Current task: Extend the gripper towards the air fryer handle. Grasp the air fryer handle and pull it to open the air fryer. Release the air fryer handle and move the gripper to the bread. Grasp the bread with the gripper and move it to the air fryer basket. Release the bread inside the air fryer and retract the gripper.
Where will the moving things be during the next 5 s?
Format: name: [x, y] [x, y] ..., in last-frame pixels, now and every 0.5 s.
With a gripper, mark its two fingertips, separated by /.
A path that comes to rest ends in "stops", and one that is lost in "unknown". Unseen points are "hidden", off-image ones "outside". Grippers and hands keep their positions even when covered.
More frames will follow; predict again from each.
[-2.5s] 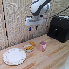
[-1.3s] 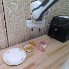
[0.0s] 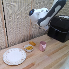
gripper: [46, 30]/[41, 28] [49, 30]/[45, 28] [52, 31]/[48, 29] [53, 30]/[49, 28] [56, 31]/[51, 30] [58, 32]/[53, 30] [58, 32]/[54, 31] [58, 32]/[55, 32] [58, 32]/[55, 32] [57, 33]/[55, 32] [55, 33]/[53, 33]

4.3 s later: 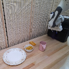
black air fryer basket with handle: [58, 33] [58, 33] [57, 34] [56, 34] [56, 34] [55, 34] [54, 35] [54, 36] [53, 37] stops
gripper: [57, 33]/[55, 32] [56, 33]/[54, 33] [54, 33]/[52, 33] [53, 34]/[51, 33] [52, 33]/[51, 33] [52, 33]/[51, 33] [54, 34]/[52, 33] [52, 36]/[50, 35] [49, 39]/[47, 38] [50, 40]/[46, 39] [50, 36]/[45, 35]

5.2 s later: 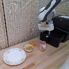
golden piece of bread: [33, 43] [33, 43] [33, 43] [33, 43] [33, 43] [33, 43] [33, 43] [33, 43] [33, 43] [32, 40] [34, 33]
gripper: [49, 34]/[44, 34] [46, 33]/[40, 33] [44, 33]/[38, 34] [40, 36]/[34, 36] [37, 38]/[31, 38] [35, 40]/[30, 41] [35, 42]/[30, 43] [36, 43]/[31, 44] [35, 43]/[32, 44] [34, 40]/[31, 41] [35, 32]/[31, 33]

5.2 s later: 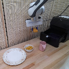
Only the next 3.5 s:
golden piece of bread: [35, 30] [40, 27] [45, 24] [50, 23] [51, 28] [52, 32] [53, 35] [53, 38]
gripper: [37, 30]/[33, 30] [43, 25]/[39, 25] [48, 22]/[44, 23] [52, 23]/[48, 23] [54, 28]/[50, 28] [55, 33]/[52, 33] [56, 36]/[52, 36] [56, 35]/[51, 35]

